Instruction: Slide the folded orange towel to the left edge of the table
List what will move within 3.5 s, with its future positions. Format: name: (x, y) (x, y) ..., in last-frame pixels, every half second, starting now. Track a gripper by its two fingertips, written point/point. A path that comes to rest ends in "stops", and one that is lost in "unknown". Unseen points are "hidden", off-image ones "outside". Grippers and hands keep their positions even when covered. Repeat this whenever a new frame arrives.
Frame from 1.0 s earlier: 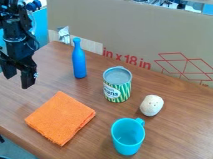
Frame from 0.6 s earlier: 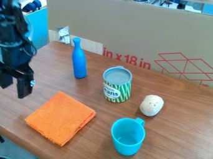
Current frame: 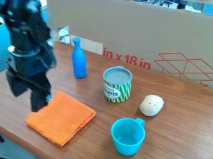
folded orange towel: (60, 118) (61, 117) (62, 115) (59, 109) (37, 90) (20, 78) (9, 83) (3, 94)
black robot gripper: (20, 95)/(38, 110) (44, 109)/(61, 127) (52, 111)/(68, 128) (54, 109)/(70, 124) (33, 90)/(51, 98) (14, 79)/(32, 85) (2, 85)/(21, 90) (0, 95)/(14, 102)

